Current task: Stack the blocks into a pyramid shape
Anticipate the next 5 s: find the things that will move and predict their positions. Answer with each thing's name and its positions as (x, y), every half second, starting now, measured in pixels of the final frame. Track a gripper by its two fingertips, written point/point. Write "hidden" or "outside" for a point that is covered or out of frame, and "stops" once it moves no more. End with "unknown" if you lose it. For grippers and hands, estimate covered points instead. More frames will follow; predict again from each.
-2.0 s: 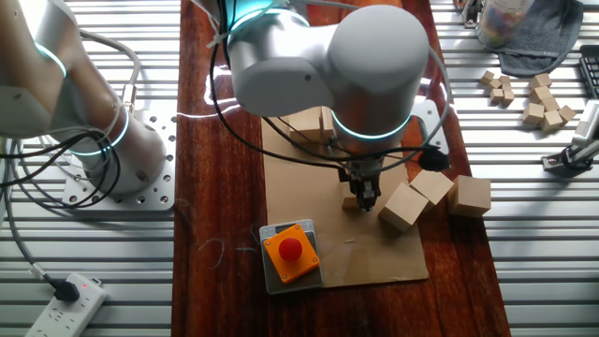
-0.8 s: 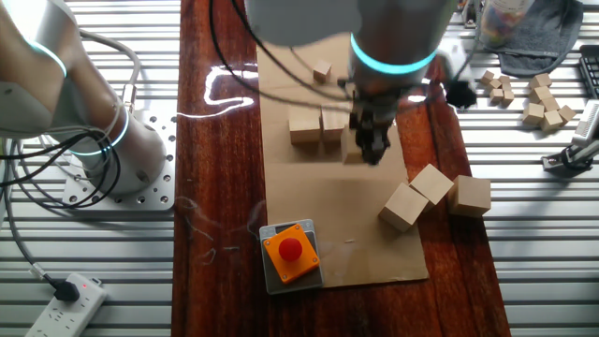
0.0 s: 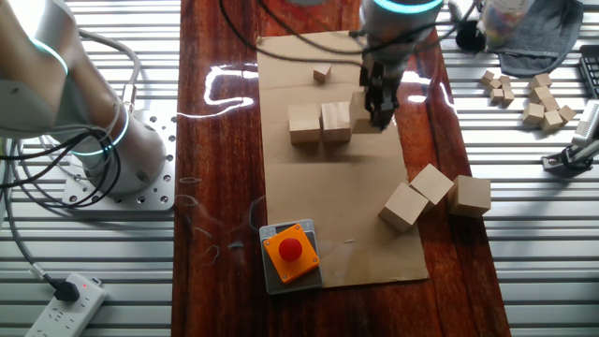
gripper: (369, 97)/(375, 123) (371, 99)/(377, 124) (371, 98)/(378, 123) (371, 98)/(378, 123) (371, 97)/(378, 123) (372, 98)/(379, 124) (370, 98)/(378, 124) (371, 98)/(377, 124) (371, 91)/(377, 118) (373, 84)/(380, 109) (373, 87)/(380, 112)

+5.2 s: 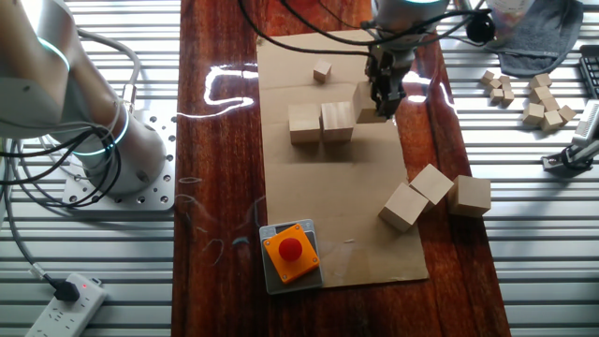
large wooden cube: (370, 102) (370, 104) (370, 107) (370, 110) (369, 114) (368, 115) (368, 117) stops
gripper: (373, 88)/(379, 113) (373, 91)/(380, 115) (372, 92)/(379, 117) (372, 97)/(378, 121) (371, 100)/(377, 124) stops

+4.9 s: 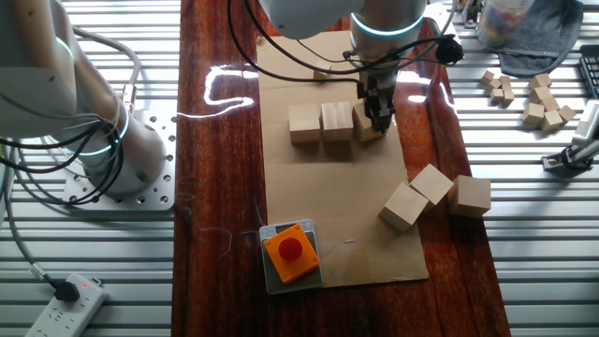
gripper: (369, 104)/(377, 128) (369, 103)/(377, 127) (370, 98)/(378, 123) (370, 89)/(380, 122) (372, 94)/(379, 118) (375, 105)/(376, 109) (375, 107)/(375, 107) (375, 107)/(375, 107) (377, 106)/(377, 106) (401, 106)/(401, 106) (402, 111)/(402, 111)

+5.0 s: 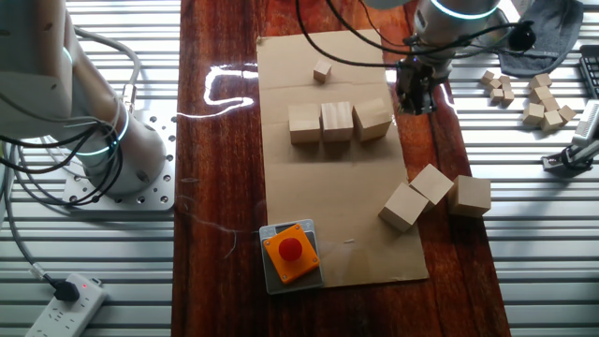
gripper: (402, 111)/(402, 111) (400, 116)/(400, 116) (396, 120)/(396, 120) (393, 121)/(393, 121) (391, 122)/(391, 122) (389, 123)/(389, 123) (390, 122)/(390, 122) (392, 116)/(392, 116) (391, 116)/(391, 116) stops

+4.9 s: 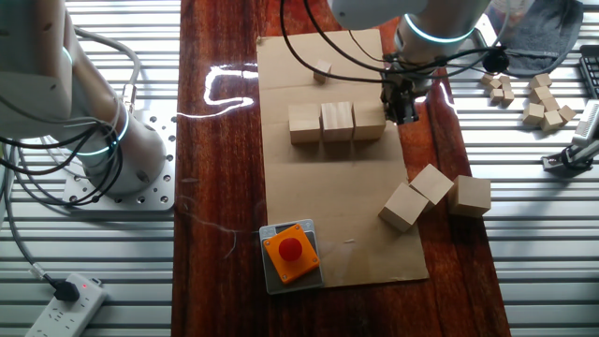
gripper: (388, 117)/(388, 117) (387, 117)/(387, 117) (395, 113)/(395, 113) (411, 107)/(411, 107) (414, 113)/(414, 113) (408, 133)/(413, 138) (402, 132)/(418, 152) (402, 125)/(419, 144) stops

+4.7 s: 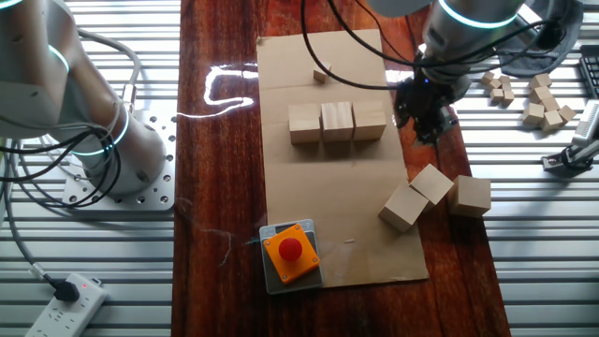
large wooden cube: (403, 207) (403, 207) (403, 207) (403, 207) (403, 207) (403, 207) (403, 207) (402, 209) (399, 207) (391, 196) (377, 173)
gripper: (404, 128)/(416, 143) (404, 128)/(417, 143) (408, 138)/(421, 152) (419, 174)/(433, 189) (405, 190)/(423, 208) (394, 186)/(424, 214) (394, 191)/(424, 220) (397, 195)/(417, 218) (395, 193)/(414, 218) (390, 181)/(406, 208) (377, 154)/(389, 184)

